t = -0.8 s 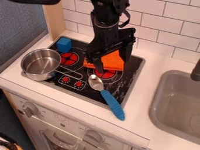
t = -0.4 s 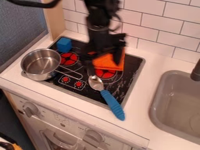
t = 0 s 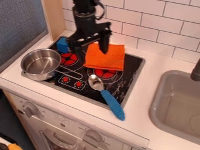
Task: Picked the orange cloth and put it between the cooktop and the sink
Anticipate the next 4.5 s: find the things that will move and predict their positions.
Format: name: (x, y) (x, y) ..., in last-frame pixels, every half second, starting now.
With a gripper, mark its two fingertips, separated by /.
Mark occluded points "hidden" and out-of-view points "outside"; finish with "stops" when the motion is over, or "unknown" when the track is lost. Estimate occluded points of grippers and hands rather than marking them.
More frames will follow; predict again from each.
orange cloth: (105, 57) (105, 57) (105, 57) (105, 57) (106, 58) (117, 64) (137, 75) (149, 84) (151, 87) (154, 90)
black robot gripper: (82, 63)/(104, 54) (84, 52)/(105, 46) (86, 52)/(106, 47) (88, 56)/(106, 51) (89, 58)/(107, 53) (99, 65)/(117, 59) (118, 76)/(137, 71) (128, 83)/(149, 78) (130, 85)/(151, 80) (131, 87)/(152, 82)

